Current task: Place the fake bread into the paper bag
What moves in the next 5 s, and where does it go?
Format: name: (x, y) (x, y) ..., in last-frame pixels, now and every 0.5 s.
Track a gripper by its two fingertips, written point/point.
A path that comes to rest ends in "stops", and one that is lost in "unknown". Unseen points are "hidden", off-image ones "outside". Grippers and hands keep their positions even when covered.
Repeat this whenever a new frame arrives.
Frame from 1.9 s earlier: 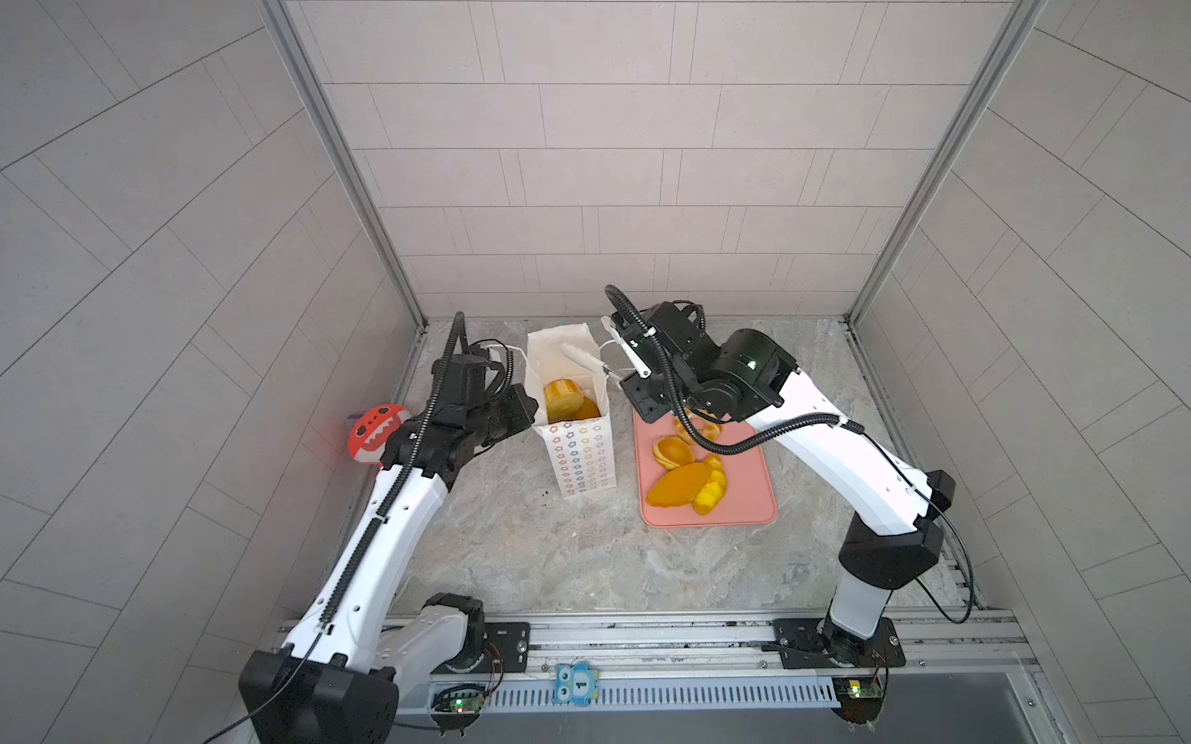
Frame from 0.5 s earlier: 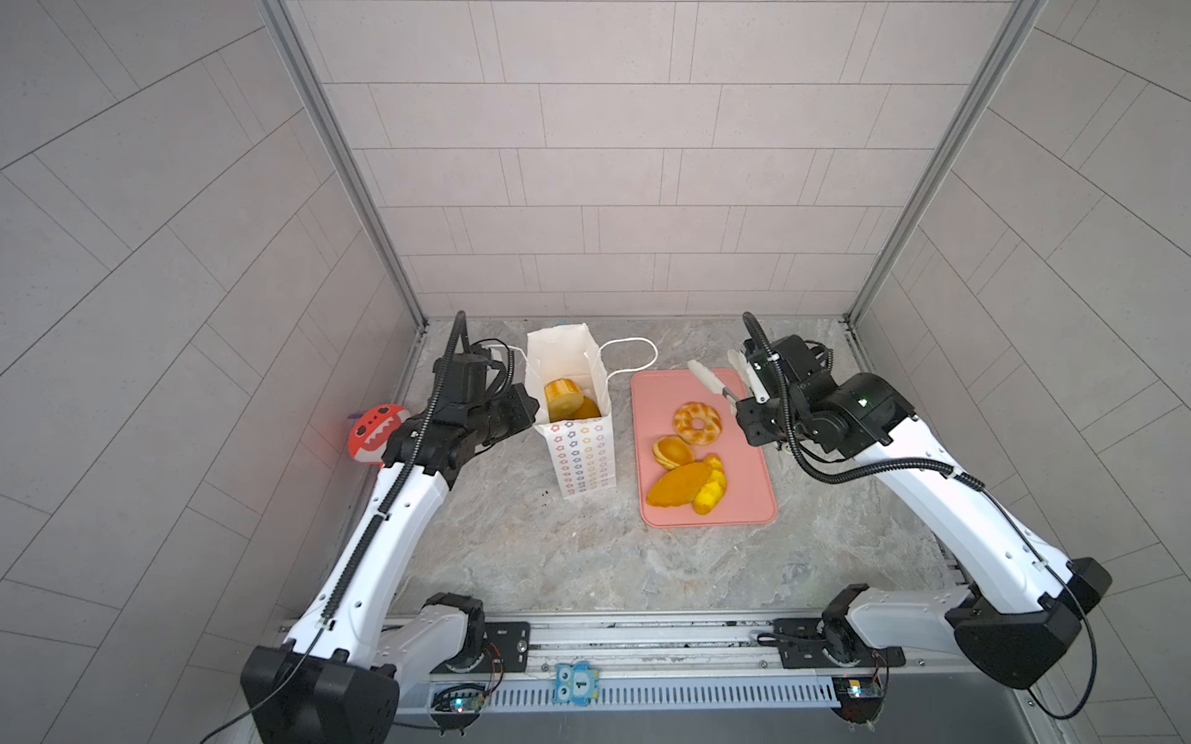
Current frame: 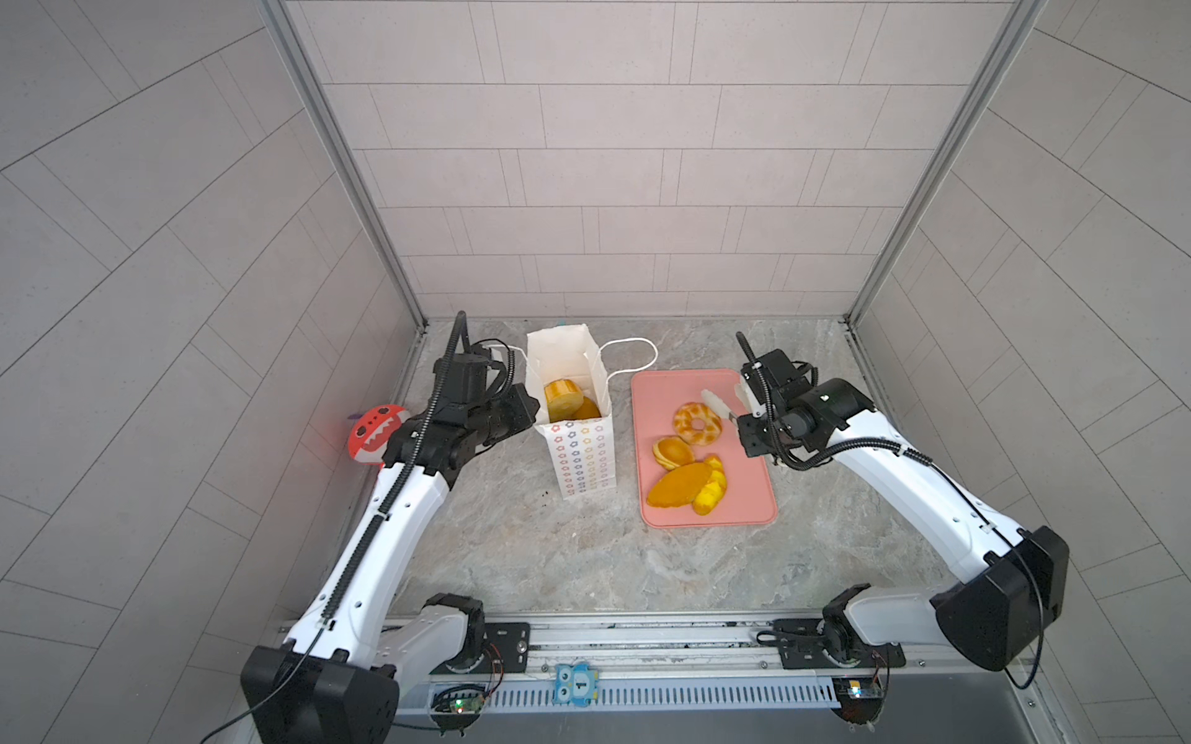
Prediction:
ring-shaped striped bread: (696, 422) (696, 422) (696, 422) (696, 422) (695, 421) (697, 414) (702, 404) (706, 390) (710, 372) (715, 352) (720, 332)
right gripper: (703, 392)/(737, 379) (701, 410)/(730, 396) (698, 417)/(724, 405) (696, 418)/(719, 408) (698, 417)/(713, 411) (703, 410)/(712, 406) (709, 399)/(718, 394) (715, 384)/(724, 379) (721, 366)/(730, 360) (727, 346)/(736, 339) (733, 324)/(743, 318)

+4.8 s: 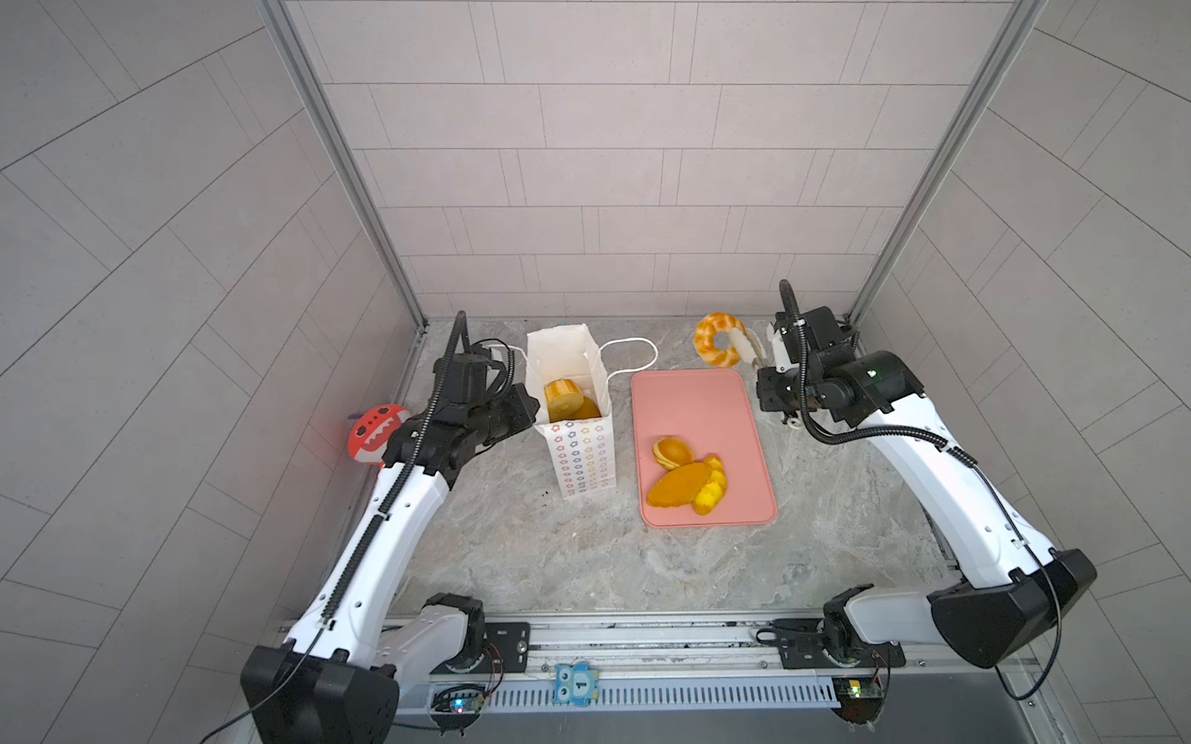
ring-shaped striped bread: (718, 339) (723, 322) (721, 309) (686, 310) (651, 310) (619, 313) (594, 327) (575, 340) (572, 355) (566, 400) (565, 400)
right gripper: (731, 331)/(741, 325) (735, 315)/(746, 308) (732, 301)/(743, 294) (696, 300)/(709, 293) (661, 299)/(675, 293) (628, 300)/(643, 295) (604, 313)/(617, 308) (584, 325)/(597, 319) (581, 331)/(596, 322) (579, 334)/(601, 319) (596, 319)/(620, 305)

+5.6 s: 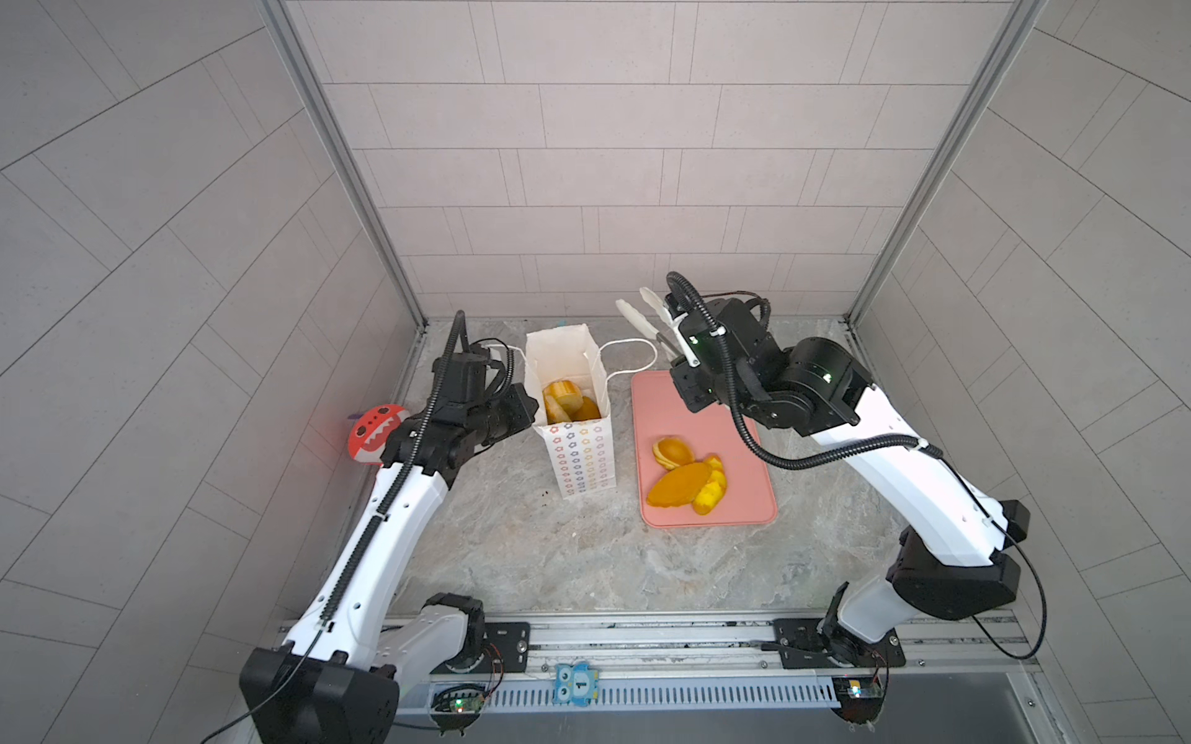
flat oval orange bread: (679, 484) (679, 484) (679, 484) (679, 484) (679, 484) (679, 484) (678, 484) (677, 485) (679, 482) (682, 472) (689, 455)
right gripper: (618, 301)/(642, 288) (645, 332)/(669, 322) (672, 362)/(695, 355) (695, 395)/(717, 390) (697, 438)/(720, 434) (696, 455)/(720, 452) (689, 458)/(716, 455) (685, 459)/(711, 457) (689, 454)/(707, 453) (697, 444)/(706, 442) (702, 425)/(714, 423)

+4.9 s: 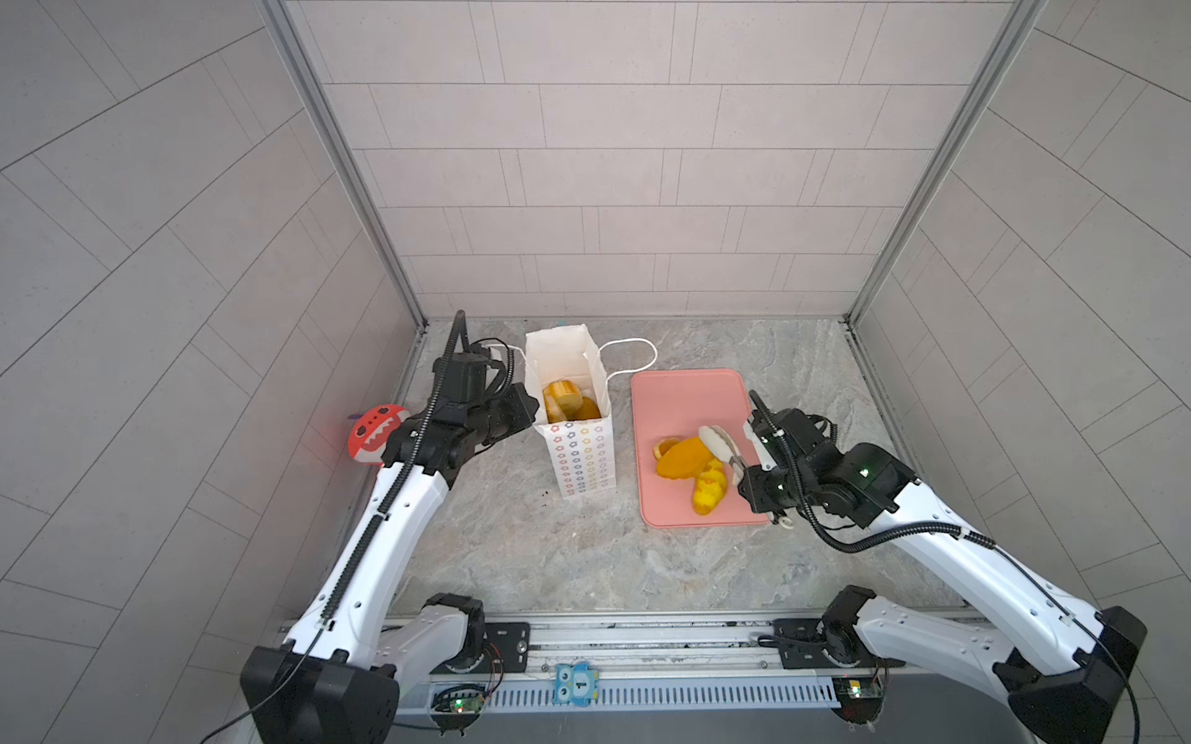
flat oval orange bread: (687, 458) (698, 443) (709, 415) (714, 382) (713, 344) (711, 311) (706, 295) (690, 291) (650, 301) (596, 337) (588, 365)
right gripper: (700, 428)/(711, 426) (713, 413)/(724, 411) (722, 385)/(734, 383) (727, 352)/(740, 351) (731, 313)/(744, 311) (730, 278)/(744, 276) (728, 260)/(743, 259) (714, 255)/(729, 255) (669, 266)/(684, 263) (602, 301)/(617, 293) (582, 330)/(597, 318)

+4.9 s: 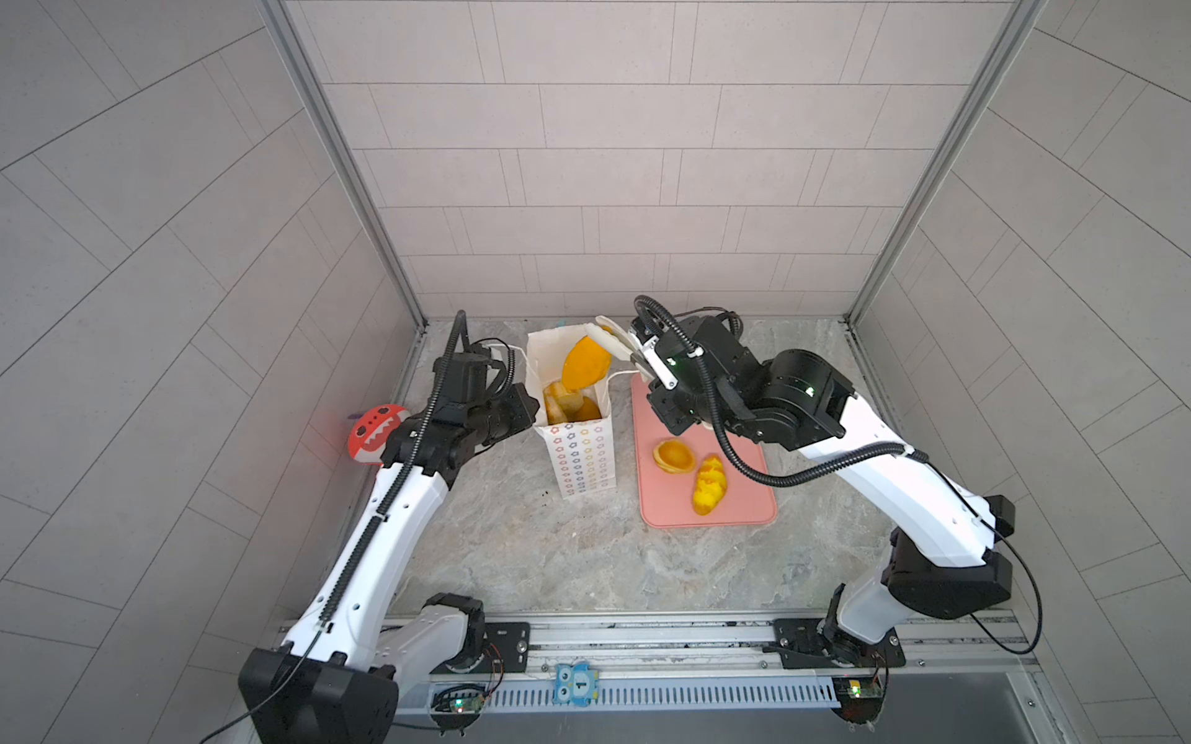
flat oval orange bread: (588, 361) (587, 383) (579, 405) stops
right gripper: (584, 327)/(597, 318) (573, 340)/(597, 320) (574, 333)/(604, 308) (598, 315)/(630, 292) (660, 305)/(693, 289) (685, 349)/(717, 339) (703, 394)/(734, 387) (708, 428)/(741, 423) (709, 446)/(746, 444) (705, 455)/(745, 455) (701, 462)/(741, 459)

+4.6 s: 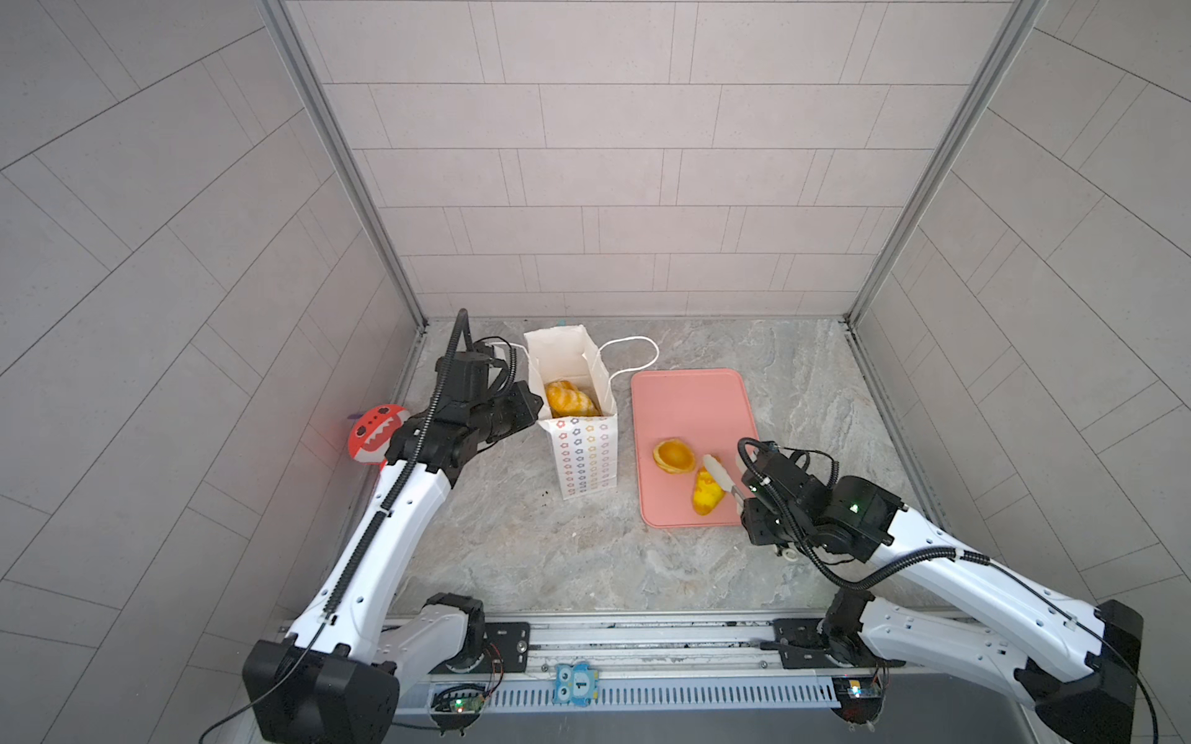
yellow twisted bread: (709, 485) (709, 485) (709, 485) (710, 485) (714, 480) (723, 467) (731, 455) (742, 430) (752, 400) (751, 364) (748, 333)
right gripper: (703, 456)/(744, 456) (700, 463)/(740, 460) (694, 468)/(733, 463) (689, 472)/(725, 465) (695, 473)/(726, 462) (706, 460)/(737, 450) (718, 447)/(748, 438) (729, 421)/(759, 414) (738, 391)/(769, 385) (736, 355)/(769, 351) (733, 324)/(767, 320)

